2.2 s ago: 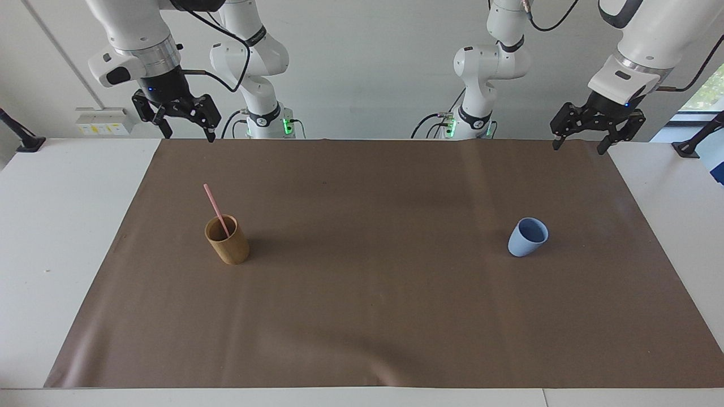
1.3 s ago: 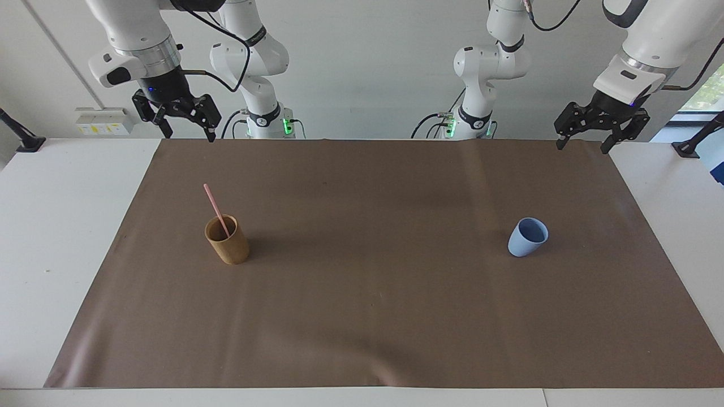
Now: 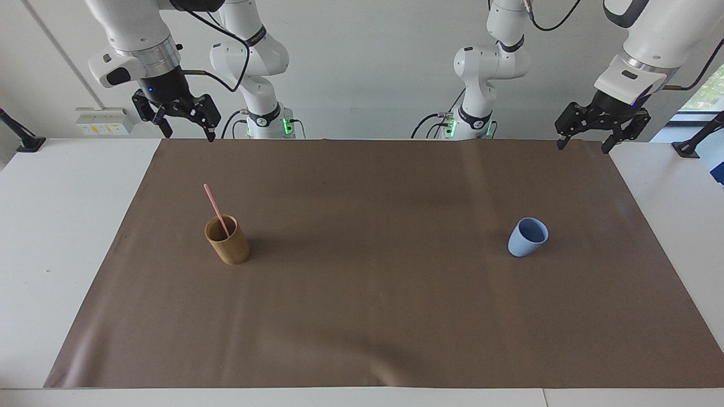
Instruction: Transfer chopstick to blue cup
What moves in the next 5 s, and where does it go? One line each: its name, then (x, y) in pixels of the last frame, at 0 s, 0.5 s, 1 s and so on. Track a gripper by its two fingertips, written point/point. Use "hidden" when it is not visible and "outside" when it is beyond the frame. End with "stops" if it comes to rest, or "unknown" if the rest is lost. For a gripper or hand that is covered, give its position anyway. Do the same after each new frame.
robot's left gripper: (563, 147)/(605, 150) (563, 147)/(605, 150) (563, 147)/(605, 150) (563, 147)/(605, 150) (563, 147)/(605, 150) (563, 146)/(605, 149) (561, 156)/(602, 159) (560, 194)/(597, 195) (548, 223)/(582, 223) (535, 232)/(567, 233) (531, 240)/(544, 239)

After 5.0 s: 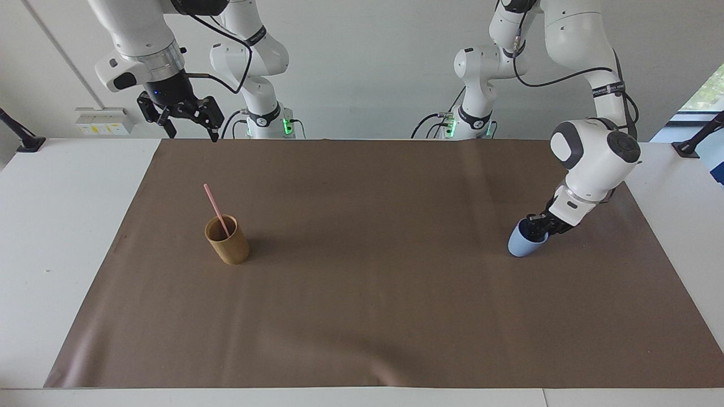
pink chopstick: (222, 222) (222, 222) (222, 222) (222, 222) (222, 222) (222, 222) (221, 222) (222, 219) (220, 196) (224, 157) (282, 141)
blue cup: (527, 237) (525, 235) (467, 222) (391, 199) (368, 194) (365, 200) stops
robot's left gripper: (531, 240)/(545, 239) (536, 239)/(537, 239) (476, 226)/(478, 226) (402, 201)/(403, 201) (378, 196)/(379, 196) (374, 200)/(379, 200) (366, 196)/(392, 194) (421, 180)/(454, 183) (512, 183)/(550, 187) (564, 145)/(607, 149) (559, 144)/(601, 149)
robot's right gripper: (175, 136)/(214, 139) (175, 136)/(214, 139) (173, 140)/(213, 142) (179, 180)/(217, 172) (180, 193)/(215, 183) (188, 194)/(218, 185) (203, 192)/(210, 190) (208, 190)/(211, 189) (204, 160)/(207, 160) (198, 115)/(202, 114) (278, 98)/(281, 98)

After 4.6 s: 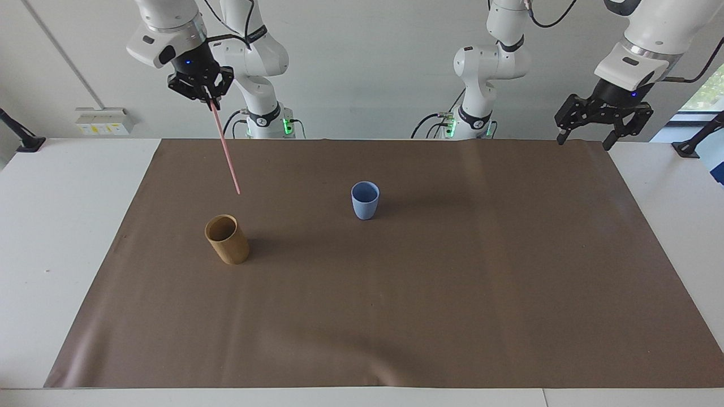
pink chopstick: (226, 148) (303, 138) (337, 144) (368, 150) (366, 161) (362, 176) (362, 181) stops
robot's right gripper: (214, 108)/(218, 107) (296, 98)/(300, 97) (343, 101)/(346, 101) (362, 114)/(366, 114) (361, 125)/(364, 125) (359, 143)/(361, 143) (357, 146)/(366, 146) (346, 144)/(377, 142) (305, 145)/(341, 147) (273, 124)/(314, 127) (244, 108)/(285, 113)

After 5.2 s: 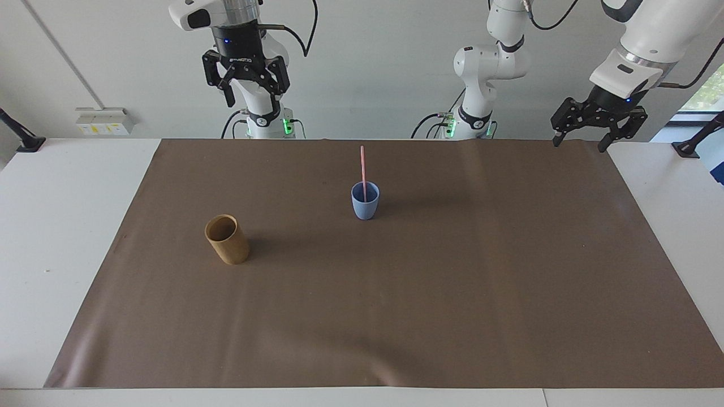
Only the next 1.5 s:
robot's right gripper: (233, 105)/(274, 110) (169, 100)/(212, 103) (167, 130)/(207, 134) (165, 133)/(205, 137)

